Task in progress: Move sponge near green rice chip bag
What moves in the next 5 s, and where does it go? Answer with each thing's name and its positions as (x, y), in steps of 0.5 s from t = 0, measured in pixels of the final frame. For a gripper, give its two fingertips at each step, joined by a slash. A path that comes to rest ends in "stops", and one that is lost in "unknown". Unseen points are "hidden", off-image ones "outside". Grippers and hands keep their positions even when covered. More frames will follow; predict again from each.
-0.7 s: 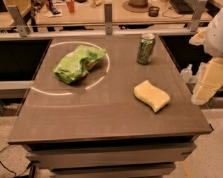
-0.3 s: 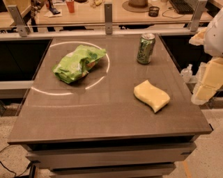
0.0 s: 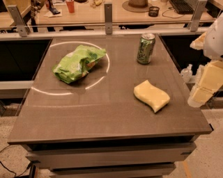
robot gripper with yellow fingers: (193, 104)/(192, 46) (183, 117)/(190, 62) (172, 121)/(184, 68) (161, 119)/(178, 69) (151, 113)/(175, 72) (146, 108)/(176, 73) (142, 108)/(175, 78) (140, 111)/(172, 80) (139, 112)/(169, 80) (137, 113)/(165, 80) (135, 113)/(161, 80)

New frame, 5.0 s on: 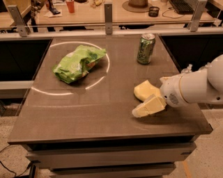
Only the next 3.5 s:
yellow sponge: (152, 96) (151, 95) (150, 95) (144, 93) (130, 87) (116, 80) (101, 79) (92, 80)
robot gripper with yellow fingers: (135, 113)/(161, 80) (137, 109)/(157, 82) (138, 105)/(152, 84) (135, 100)/(145, 83) (121, 94)/(131, 77) (107, 88)/(117, 71) (93, 87)/(102, 70) (84, 88)/(93, 71)

